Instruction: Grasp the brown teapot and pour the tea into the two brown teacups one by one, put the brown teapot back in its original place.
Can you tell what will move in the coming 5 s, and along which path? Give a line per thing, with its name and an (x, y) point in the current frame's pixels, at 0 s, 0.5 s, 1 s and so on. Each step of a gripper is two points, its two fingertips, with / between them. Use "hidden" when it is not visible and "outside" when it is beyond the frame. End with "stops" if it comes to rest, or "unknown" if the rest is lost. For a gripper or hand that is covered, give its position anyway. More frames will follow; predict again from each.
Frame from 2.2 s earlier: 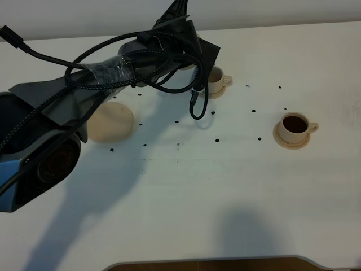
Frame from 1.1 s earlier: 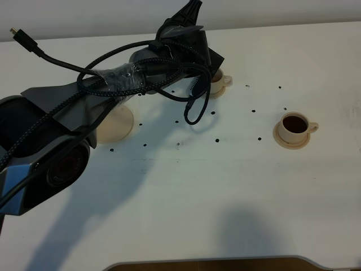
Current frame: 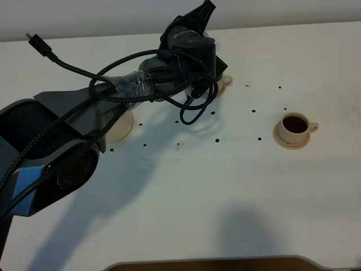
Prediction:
brown teapot: (191, 49) (194, 45) (195, 44) (195, 44) (195, 44) (196, 44) (196, 43) (197, 42) (198, 41) hidden hidden
black robot gripper: (178, 41)/(186, 44) (180, 38)/(188, 41) (182, 37)/(190, 40) (182, 36)/(190, 40) (182, 36)/(190, 40) (183, 36)/(190, 40) (184, 34)/(191, 39) (185, 33)/(192, 38) (184, 33)/(190, 38) (175, 37)/(183, 41) (167, 42)/(175, 45)

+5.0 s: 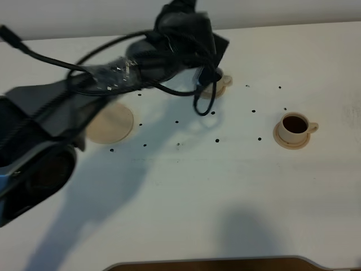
brown teapot: hidden hidden hidden (157, 91) (127, 106) (101, 117) (101, 113) (104, 117) stops
black robot gripper: (168, 41)/(176, 43) (158, 63)/(166, 66) (147, 86)/(155, 88) (136, 109)/(145, 111) (109, 127)/(118, 129) (88, 141)/(97, 142) (89, 136)/(98, 137) (89, 140)/(100, 141) (66, 151)/(88, 154) (30, 216)/(53, 217) (0, 270)/(23, 270)

